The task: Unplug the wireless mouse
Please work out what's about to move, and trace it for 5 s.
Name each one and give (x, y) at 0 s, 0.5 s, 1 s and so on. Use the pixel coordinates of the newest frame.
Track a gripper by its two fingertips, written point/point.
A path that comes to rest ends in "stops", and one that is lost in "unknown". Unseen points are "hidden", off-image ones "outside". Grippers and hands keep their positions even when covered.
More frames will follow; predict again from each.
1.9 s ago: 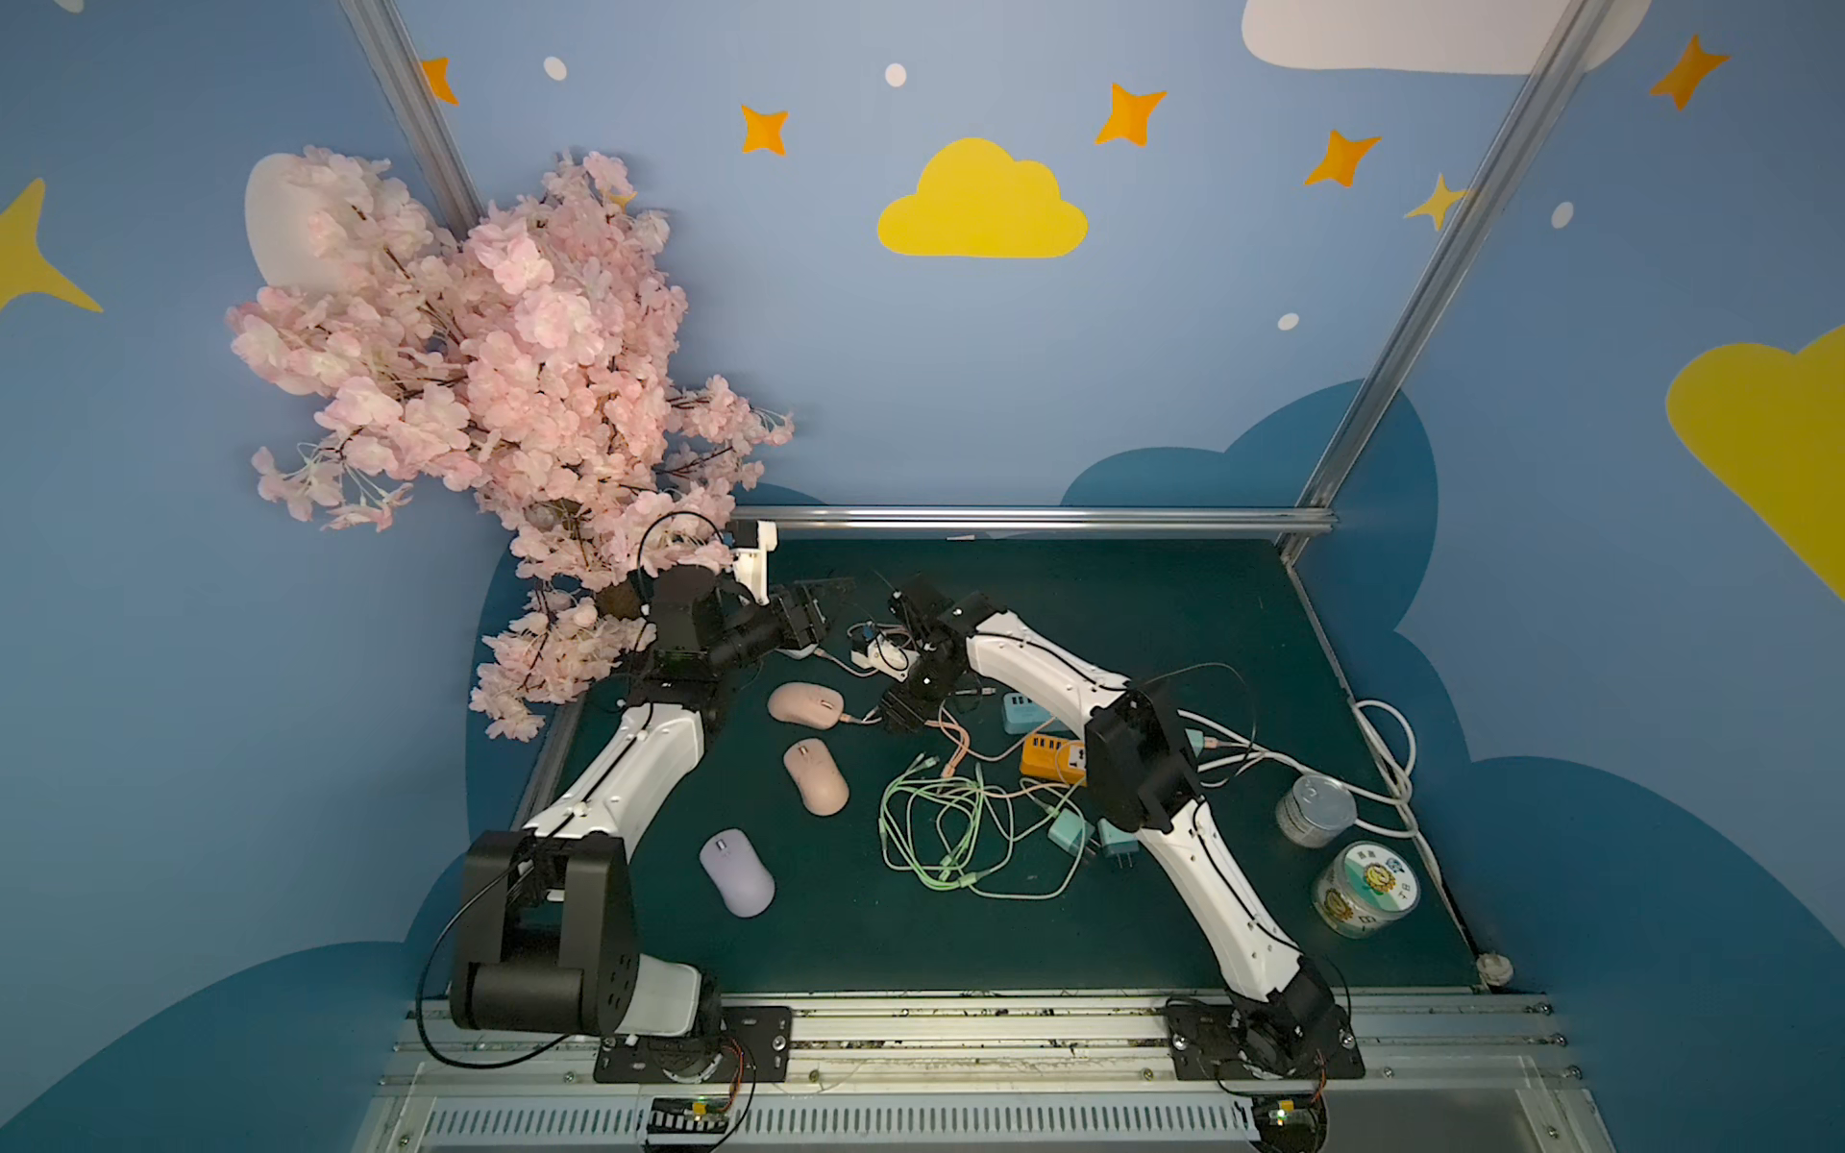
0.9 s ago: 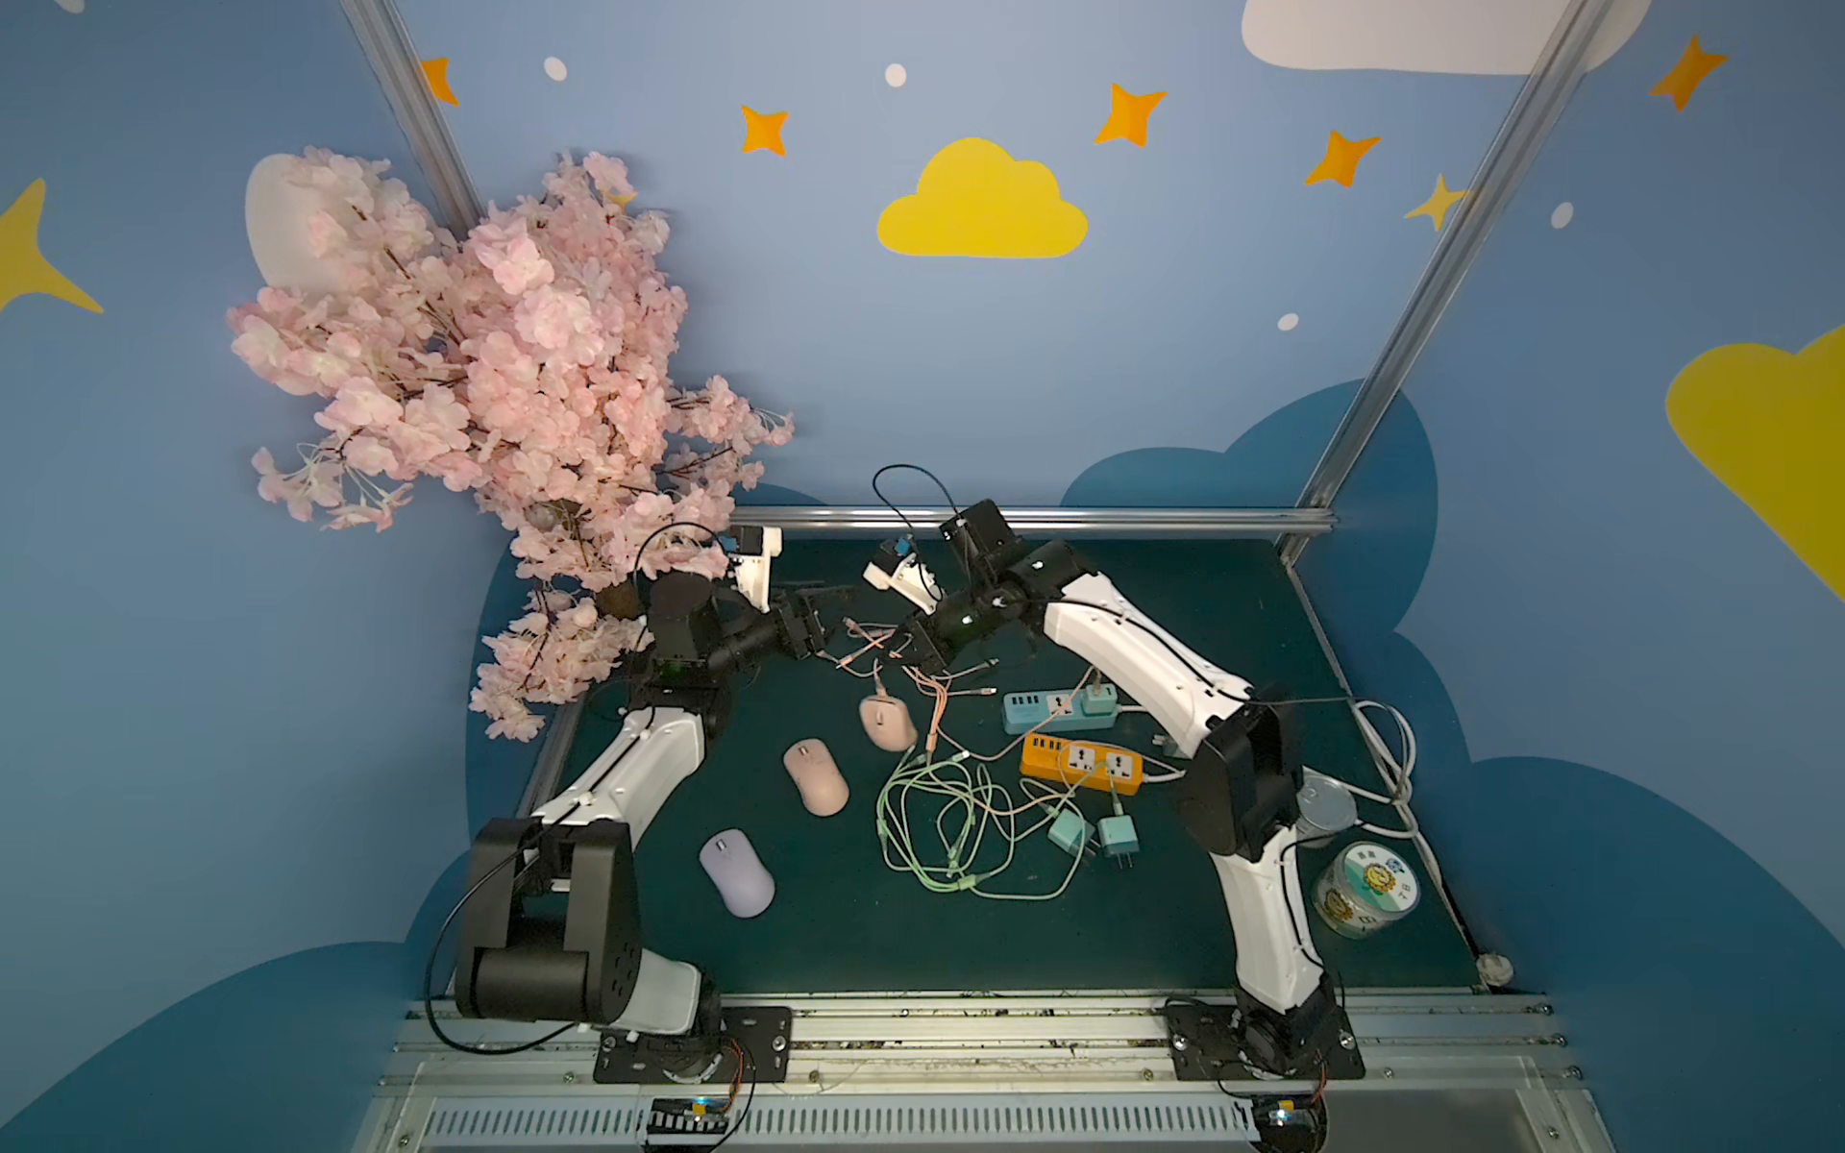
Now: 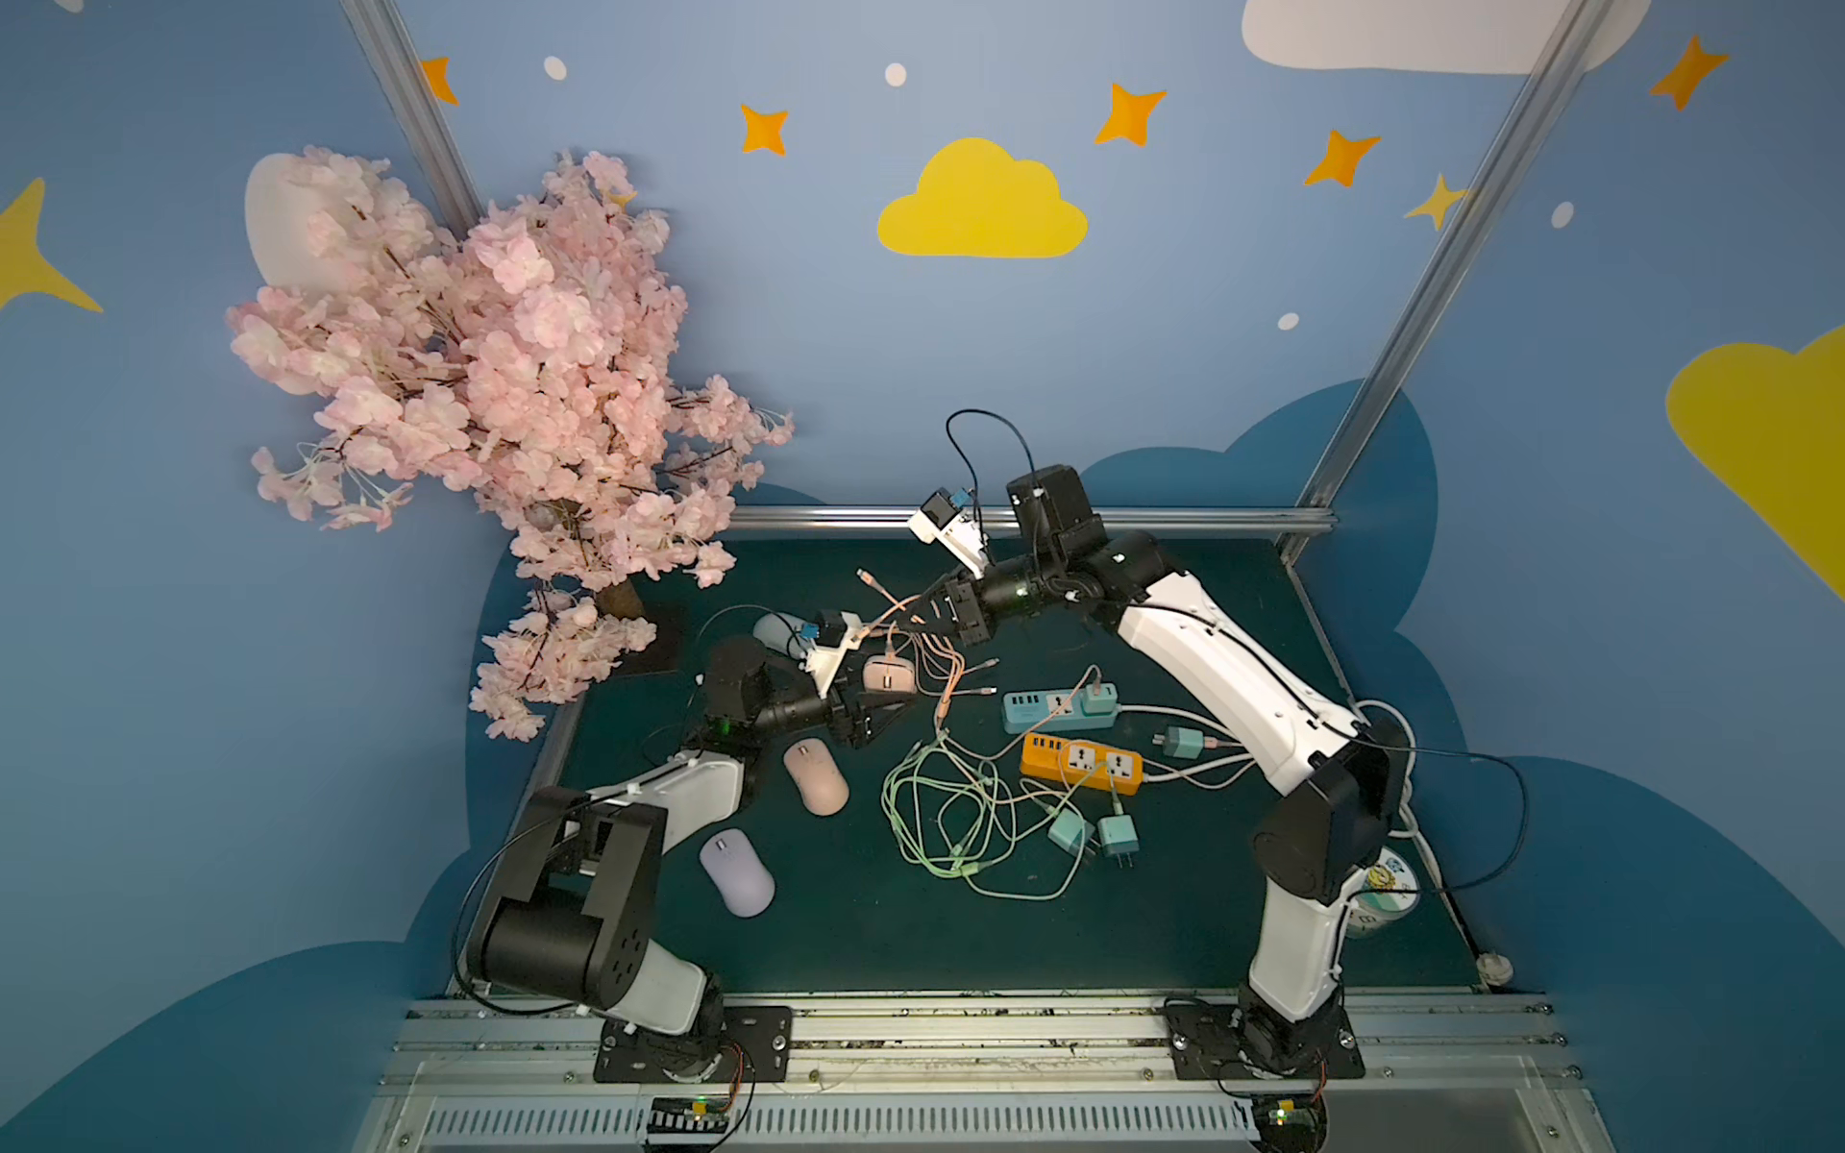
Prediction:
pink wireless mouse: (888, 677) (904, 682) (925, 695) (936, 703) (939, 703) (944, 708) (951, 715) (963, 718) (972, 718) (960, 672) (952, 685)
pink multi-head charging cable: (928, 643) (938, 637) (955, 638) (966, 649) (972, 663) (974, 676) (975, 687) (977, 692) (986, 689) (992, 654) (984, 660)
left gripper: (911, 698)/(899, 726) (938, 698)/(926, 724) (959, 713)/(946, 741) (968, 723)/(952, 753) (973, 721)/(954, 755) (976, 728)/(957, 759) (977, 738)/(959, 764) (977, 738)/(954, 767) (974, 732)/(954, 764) (957, 778)/(937, 819) (944, 773)/(932, 819)
right gripper: (894, 617)/(896, 626) (910, 605)/(913, 613) (936, 605)/(939, 613) (957, 632)/(960, 642) (972, 673)/(974, 684) (966, 679)/(969, 689) (952, 663)/(955, 672) (954, 651)/(957, 660) (969, 649)/(972, 657) (972, 611)/(974, 620) (958, 619)/(961, 628)

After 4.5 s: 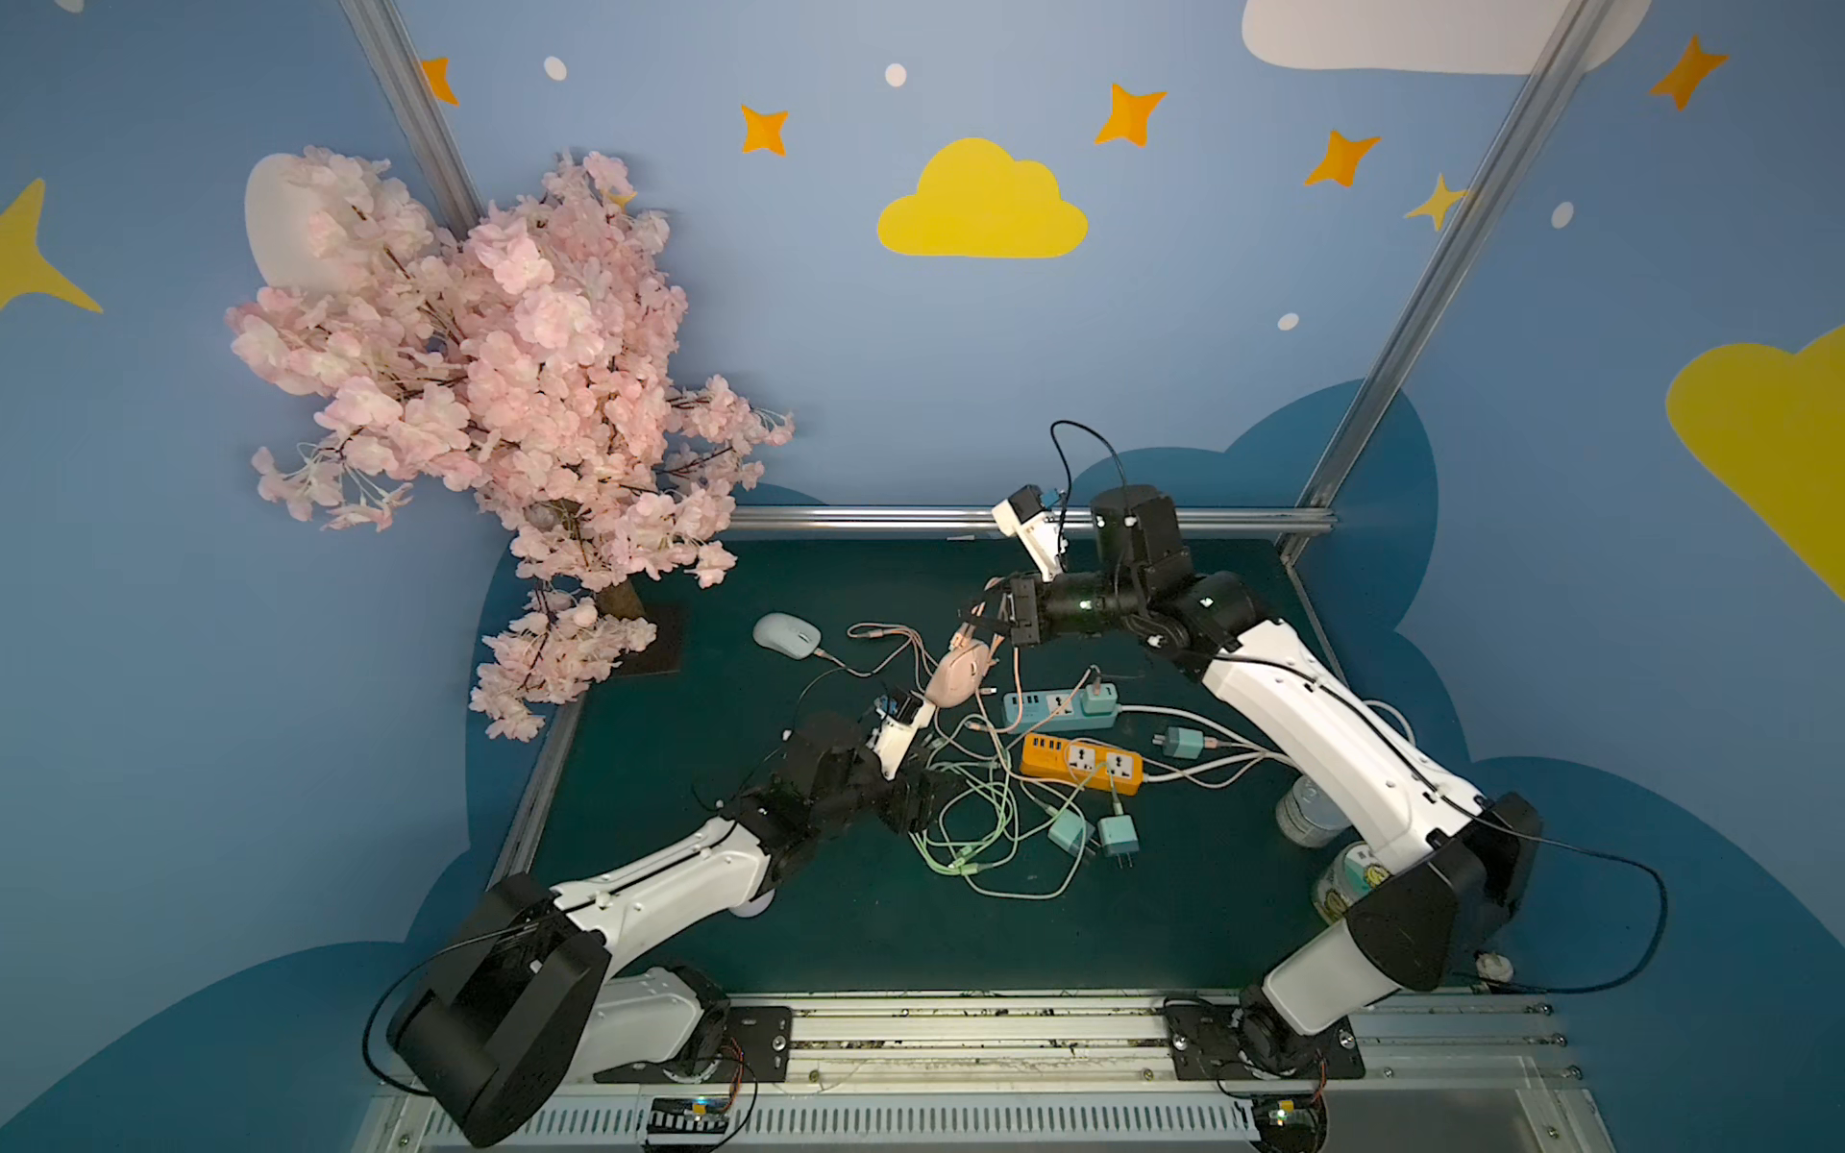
pink wireless mouse: (960, 672) (952, 685) (930, 724) (923, 724) (916, 725) (916, 726) (922, 732) (899, 738) stops
pink multi-head charging cable: (992, 654) (984, 660) (967, 692) (964, 695) (957, 694) (956, 691) (954, 695) (931, 698) (931, 698) (943, 687) (963, 666)
left gripper: (957, 778)/(937, 819) (944, 773)/(932, 819) (940, 759)/(923, 805) (941, 755)/(922, 801) (944, 752)/(924, 796) (947, 751)/(926, 789) (951, 747)/(928, 778) (954, 741)/(931, 770) (946, 735)/(925, 767) stops
right gripper: (972, 611)/(974, 620) (958, 619)/(961, 628) (935, 657)/(938, 666) (928, 662)/(930, 670) (917, 660)/(920, 669) (914, 654)/(917, 663) (908, 660)/(911, 669) (876, 663)/(879, 672) (879, 666)/(882, 675) (904, 655)/(907, 664) (920, 623)/(922, 631)

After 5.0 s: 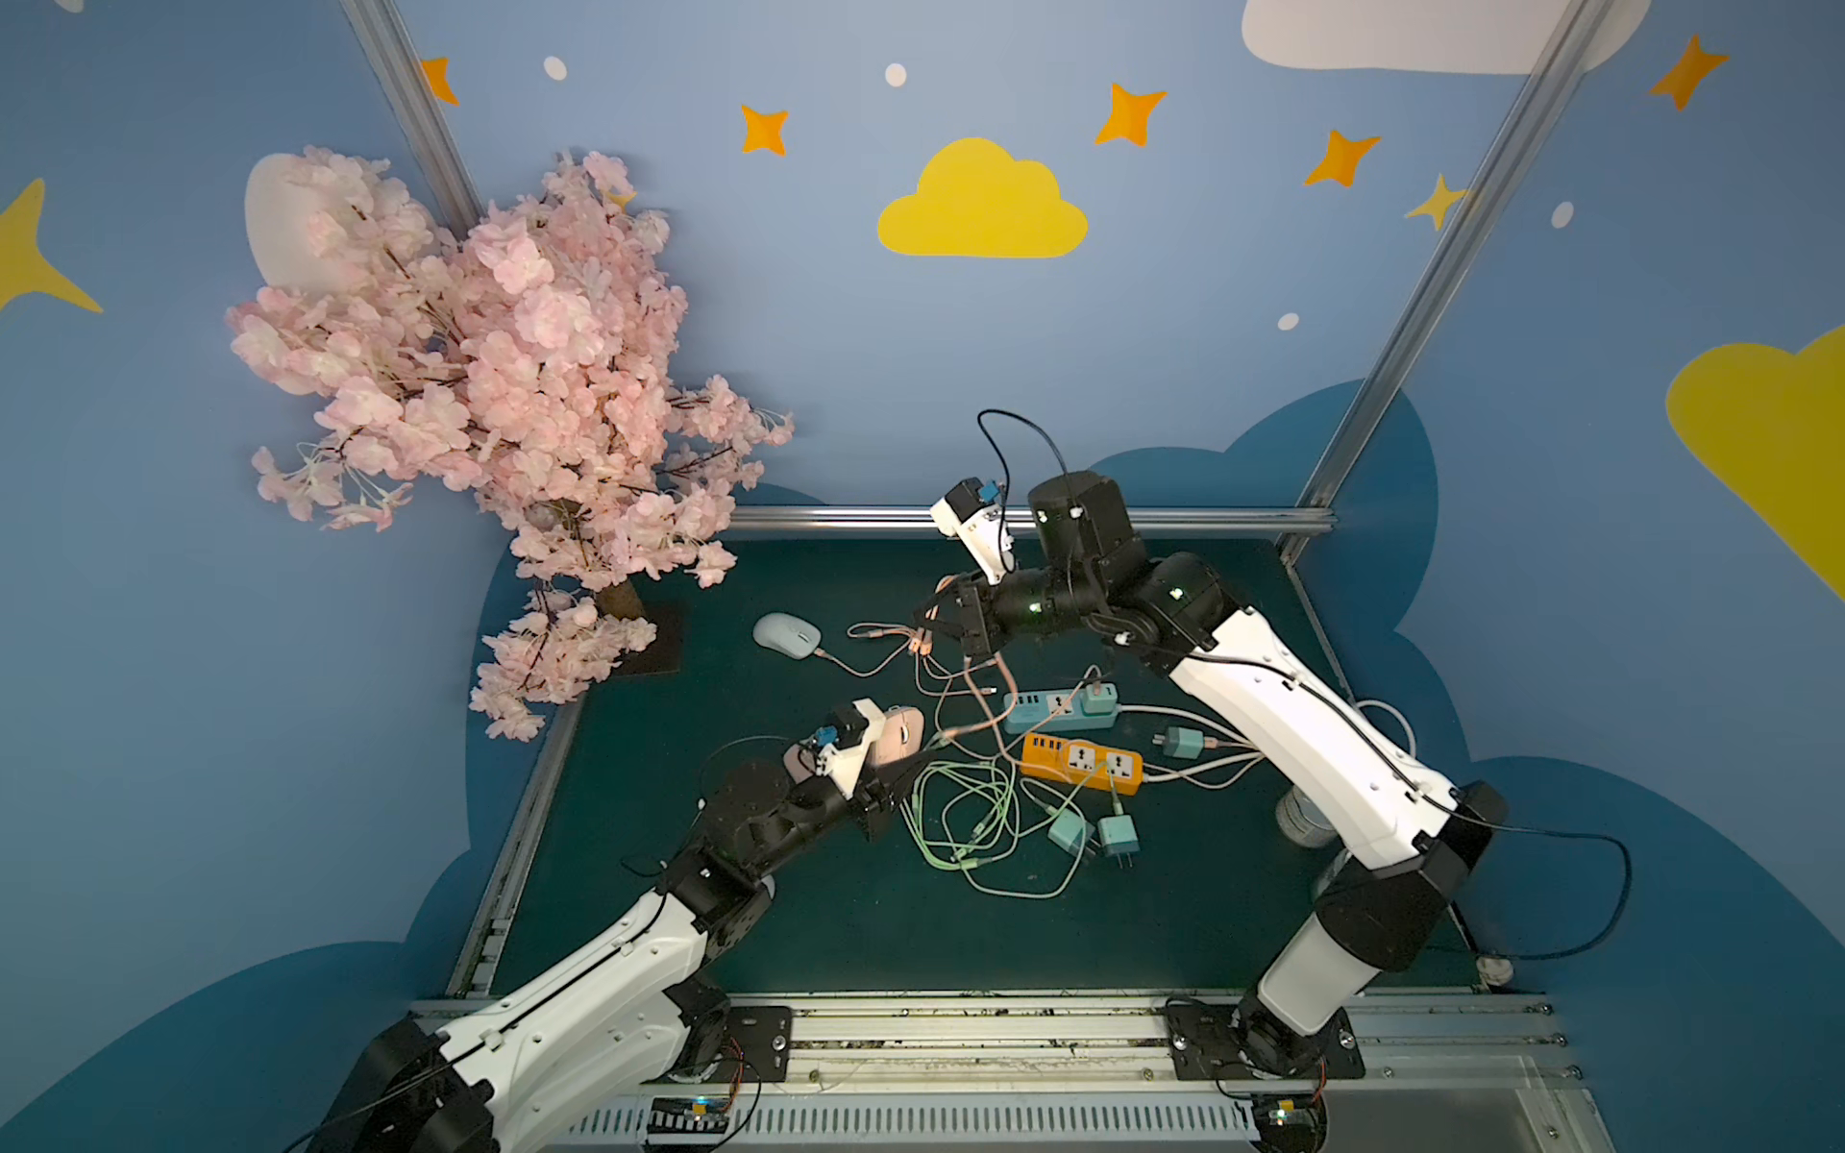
pink wireless mouse: (894, 735) (810, 718) (767, 729) (771, 714) (764, 713) (764, 737) (760, 748) (758, 749) (755, 747) (755, 747) hidden
pink multi-head charging cable: (963, 666) (925, 660) (894, 692) stops
left gripper: (937, 744)/(920, 767) (848, 726)/(830, 752) (807, 735)/(790, 755) (803, 713)/(800, 738) (786, 701)/(791, 731) (777, 709)/(780, 742) (764, 710)/(760, 753) (801, 695)/(793, 736) (993, 625)/(986, 651) (1025, 663)/(1010, 688) (1038, 693)/(1020, 713)
right gripper: (920, 623)/(922, 631) (871, 620)/(876, 628) (839, 675)/(853, 692) (951, 678)/(959, 698) (1013, 677)/(1018, 697) (1023, 669)/(1026, 689) (1026, 666)/(1029, 686) (1057, 660)/(1062, 683) (1156, 664)/(1162, 687) (1113, 713)/(1119, 736) (1086, 688)/(1092, 711)

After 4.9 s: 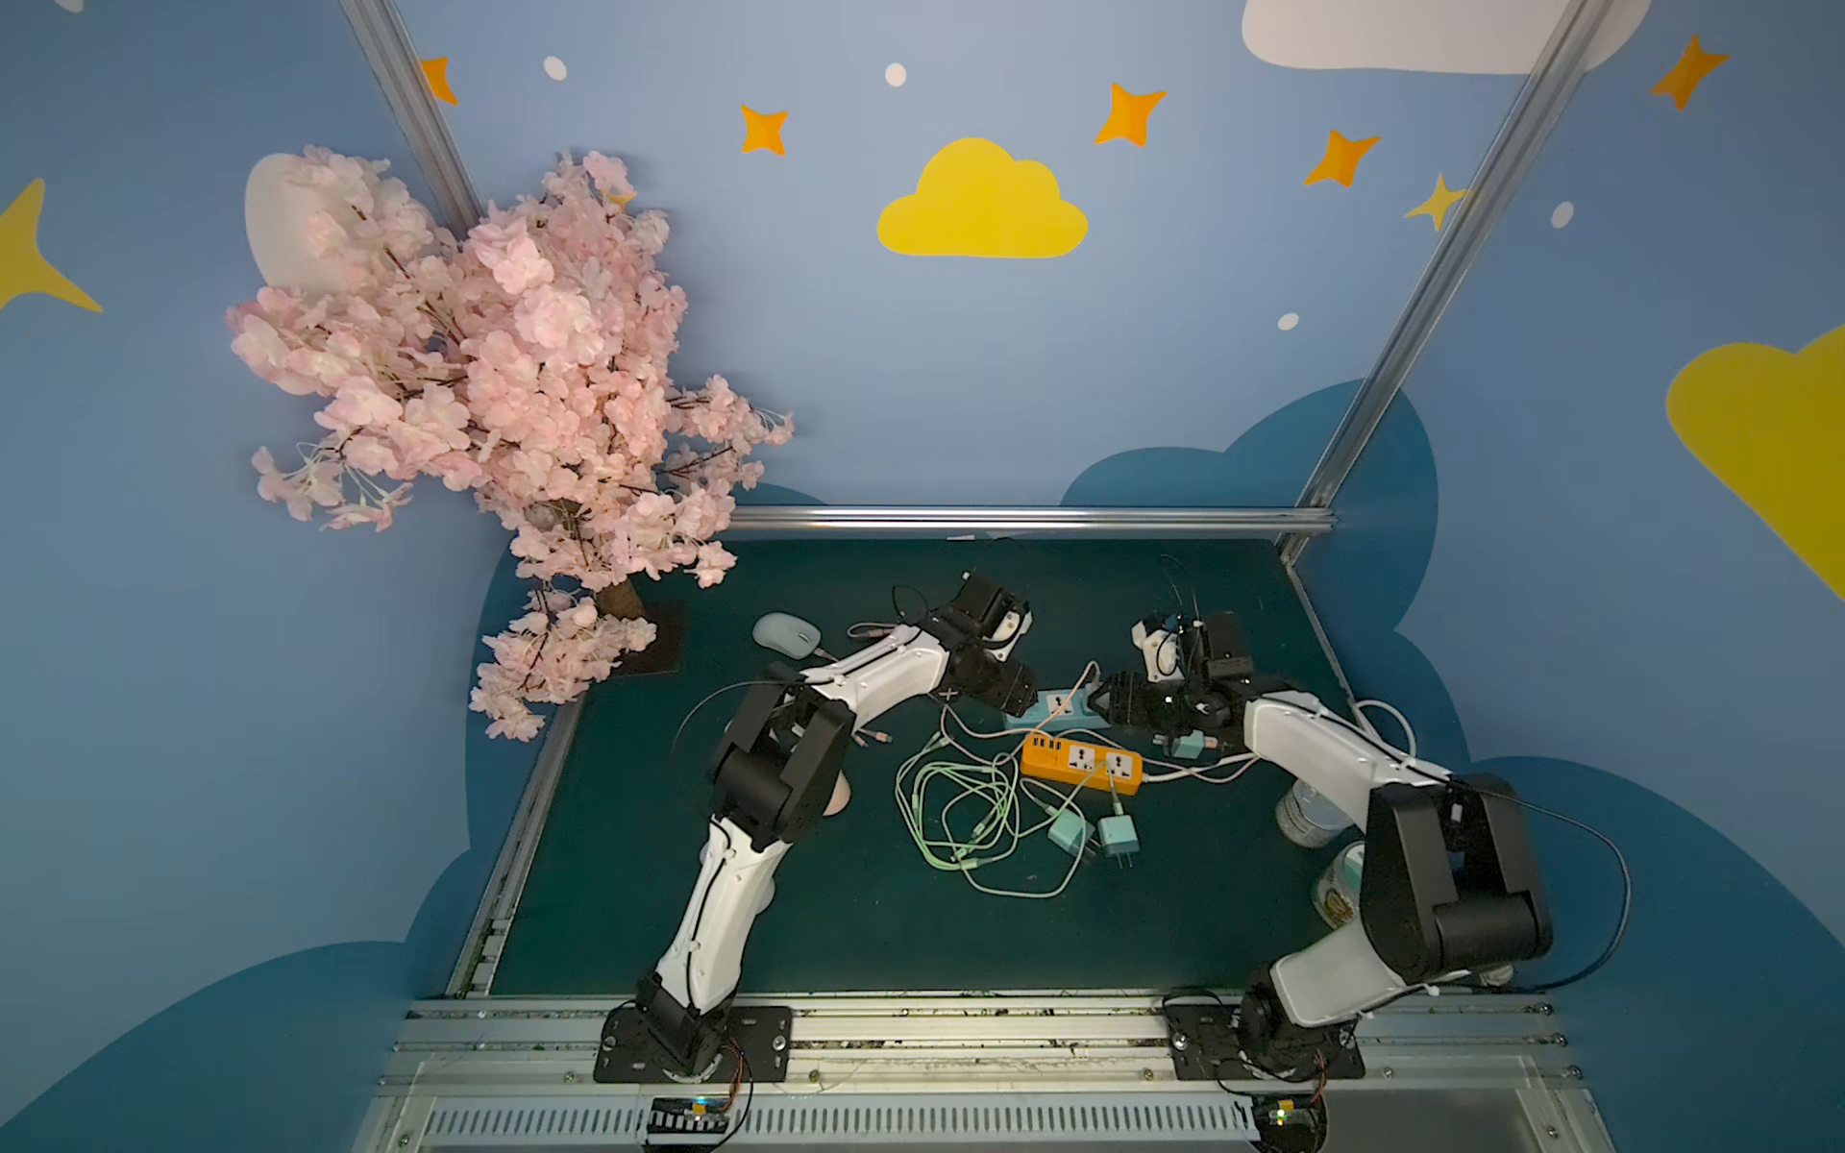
teal USB charger: (1098, 698) (1098, 698) (1098, 695) (1103, 672) (1108, 639) (1142, 629) (1162, 638) (1139, 625) stops
pink multi-head charging cable: (928, 657) (928, 657) (928, 657) (933, 657) (945, 654) (964, 647) stops
left gripper: (1038, 692)/(1020, 712) (1038, 697)/(1020, 717) (1045, 695)/(1027, 718) (1044, 695)/(1027, 718) (996, 664)/(984, 694) (935, 650)/(926, 686) (888, 661)/(880, 698) (867, 646)/(865, 683) (855, 640)/(855, 677) (834, 642)/(836, 679) (827, 643)/(830, 680)
right gripper: (1087, 689)/(1093, 712) (1082, 684)/(1090, 710) (1086, 683)/(1092, 707) (1091, 660)/(1097, 683) (1096, 625)/(1111, 645) (1132, 614)/(1152, 632) (1156, 626)/(1179, 644) (1152, 634)/(1175, 656) (1045, 613)/(1060, 632) (909, 624)/(920, 641) (849, 640)/(863, 655)

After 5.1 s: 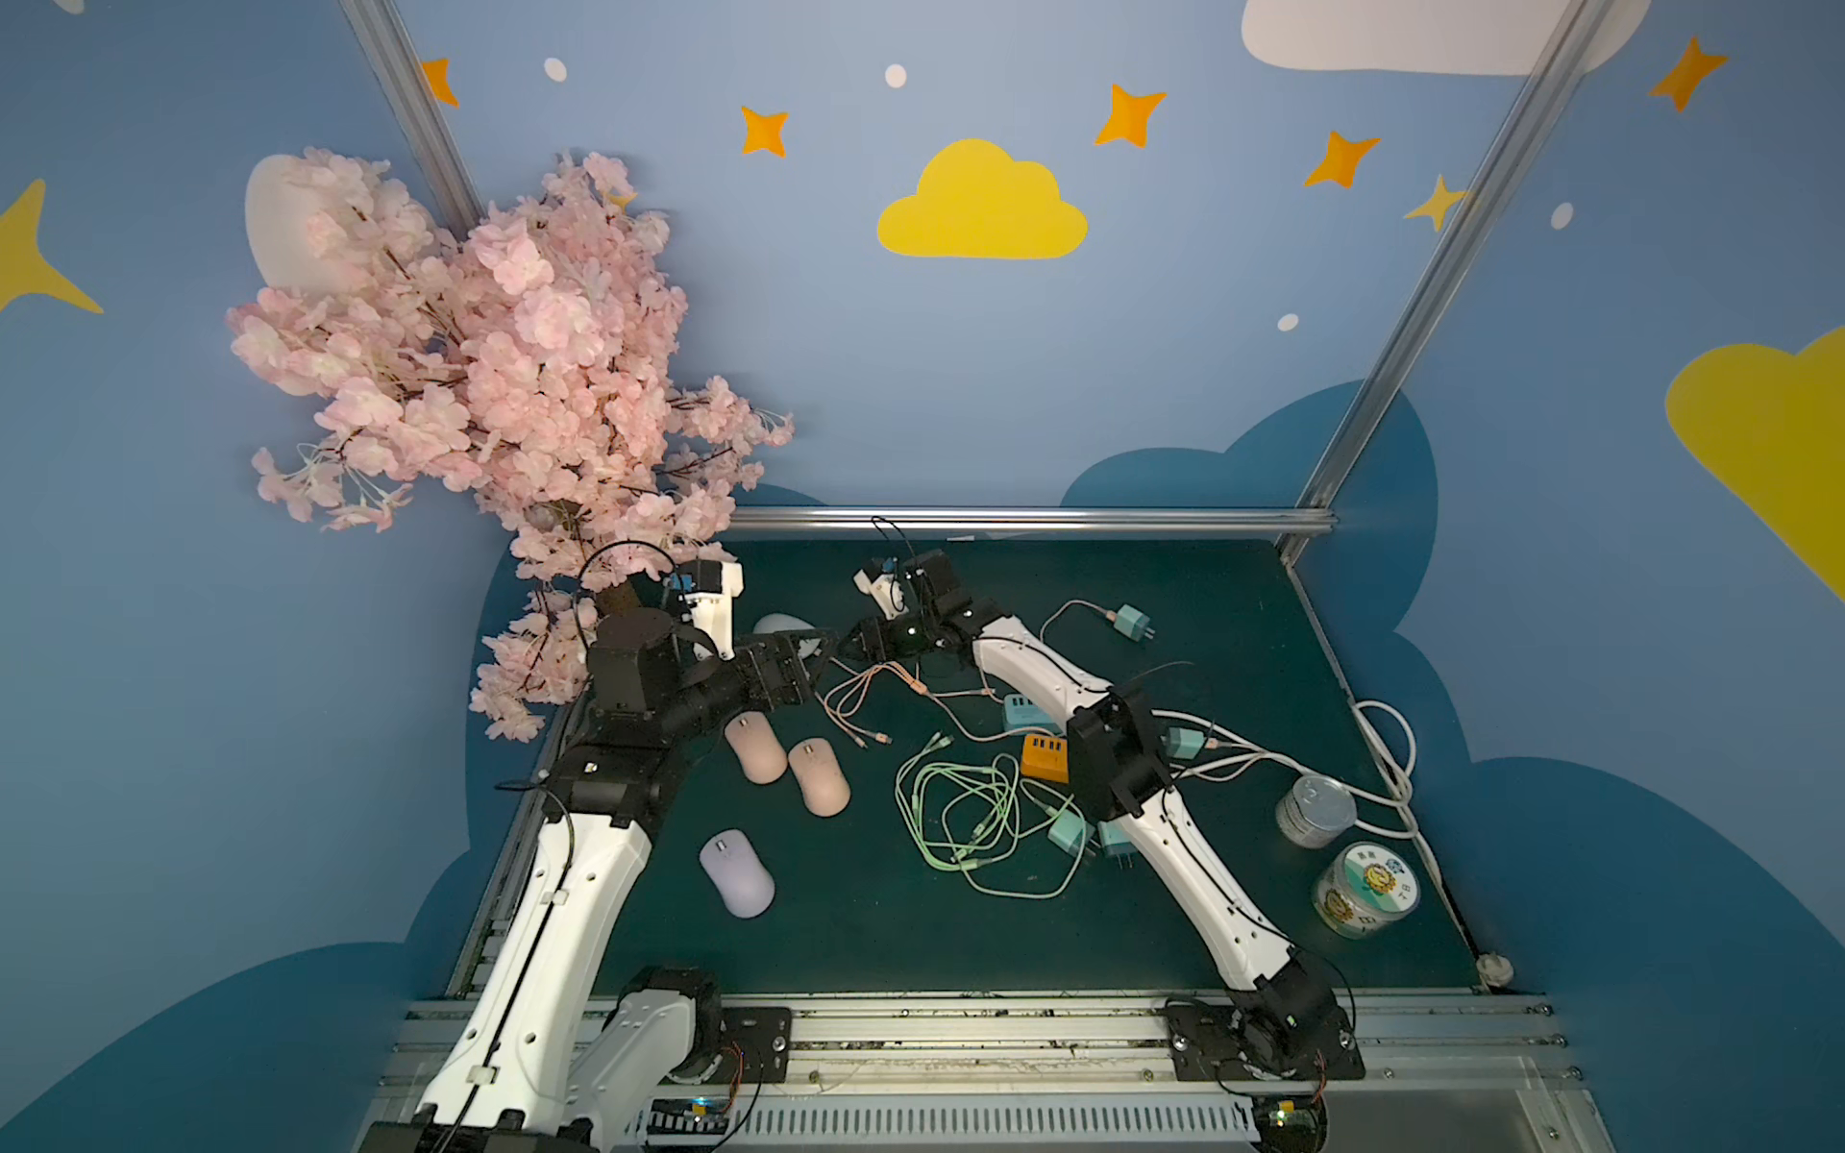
light blue wireless mouse: (787, 634) (803, 638) (853, 652) stops
right gripper: (839, 643)/(853, 657) (882, 650)/(890, 659) (913, 633)/(921, 642) (909, 669)/(925, 682) (918, 700)/(933, 711) (935, 683)/(944, 692) (937, 706)/(948, 714) (935, 729)/(950, 738) (916, 664)/(933, 677) stops

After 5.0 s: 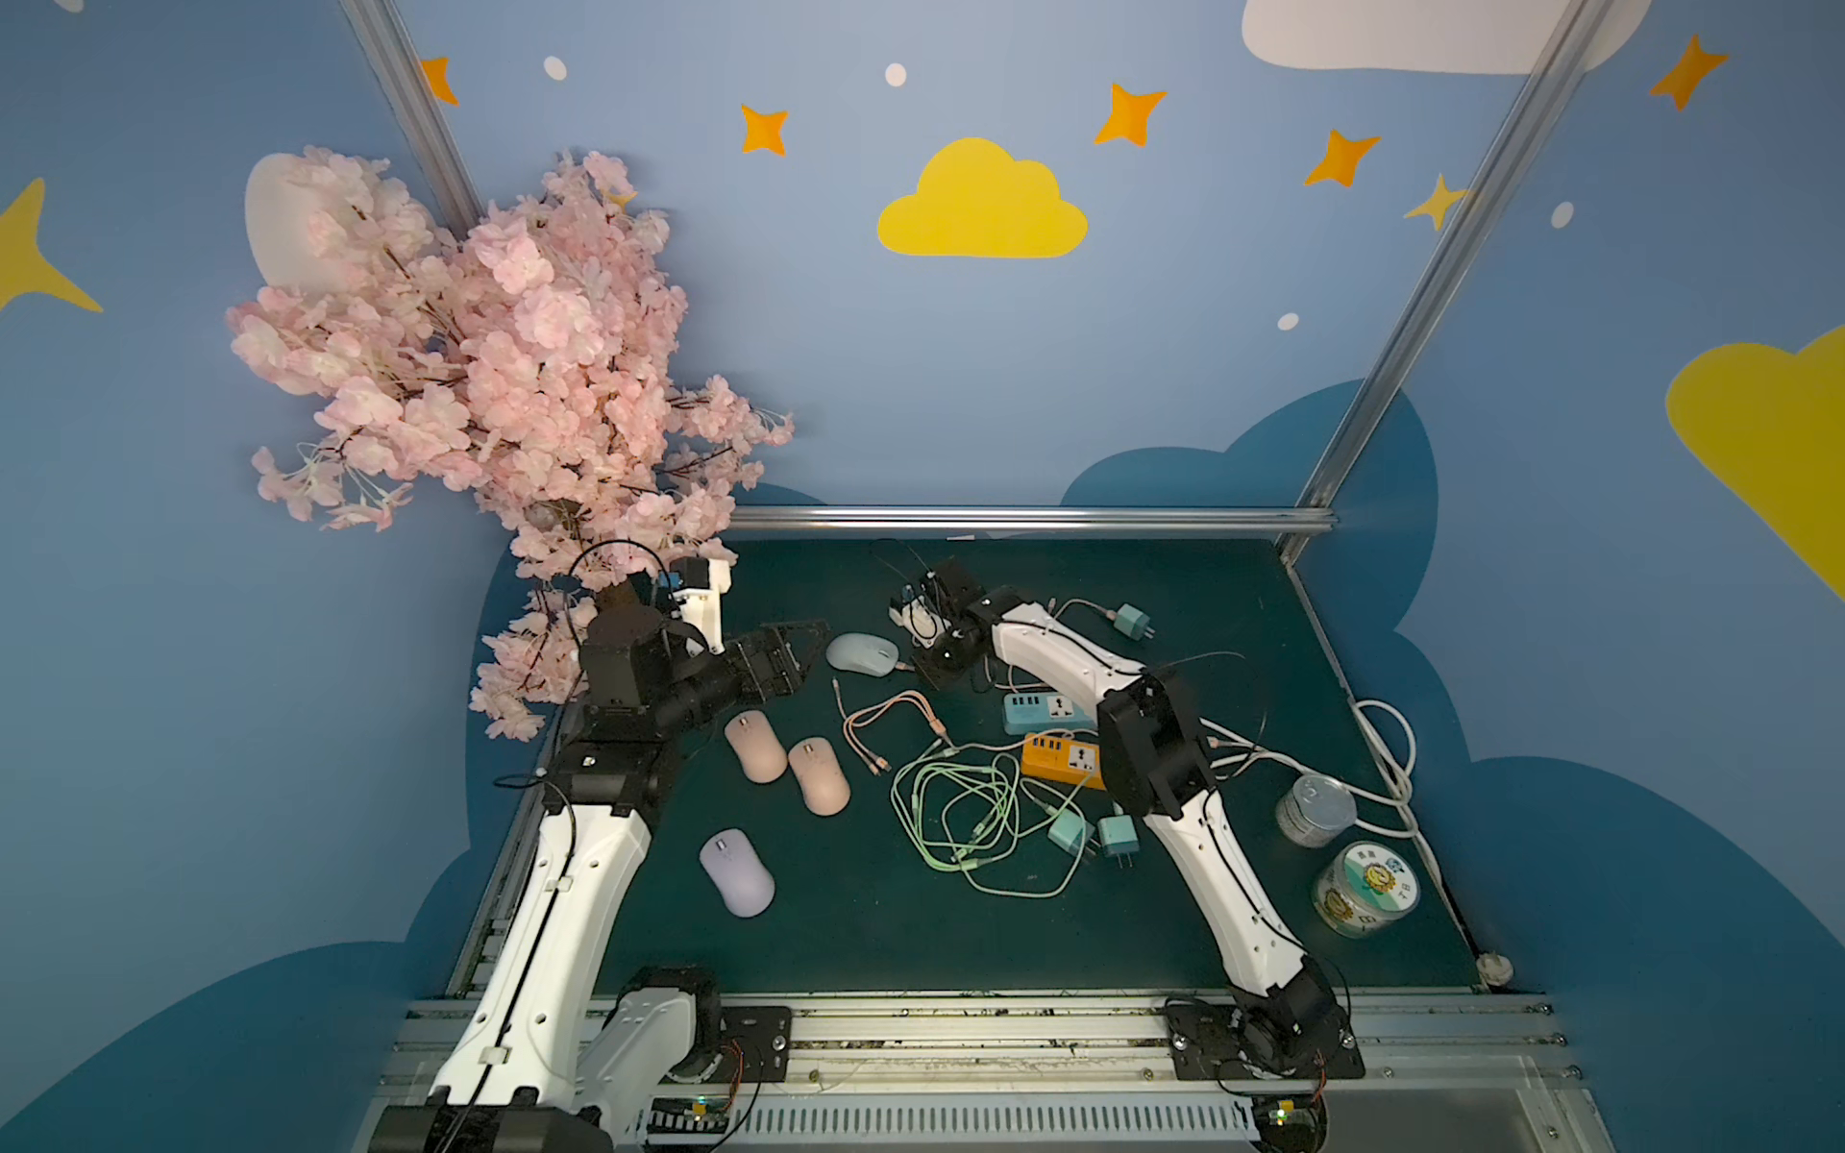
light blue wireless mouse: (862, 654) (894, 649) (929, 657) (955, 657) (973, 682) (976, 733) (962, 792) (949, 781) (954, 778) (957, 770) (954, 761)
pink multi-head charging cable: (992, 646) (1000, 651) (1007, 658) (1010, 661) (1014, 672) (1022, 685) (1009, 715) (1003, 712) stops
left gripper: (822, 628)/(825, 666) (833, 631)/(836, 666) (885, 689)/(880, 727) (926, 755)/(913, 796) (956, 800)/(938, 844) (975, 827)/(952, 861) (983, 819)/(963, 851) (989, 821)/(966, 853) (986, 816)/(966, 848) (986, 808)/(966, 839) (980, 790)/(963, 819)
right gripper: (917, 666)/(928, 675) (928, 651)/(937, 660) (955, 632)/(960, 640) (979, 633)/(983, 642) (999, 661)/(1003, 670) (1005, 709)/(1010, 717) (984, 745)/(990, 751) (959, 722)/(965, 728) (952, 705)/(958, 713) (951, 693)/(957, 701) (951, 689)/(957, 698)

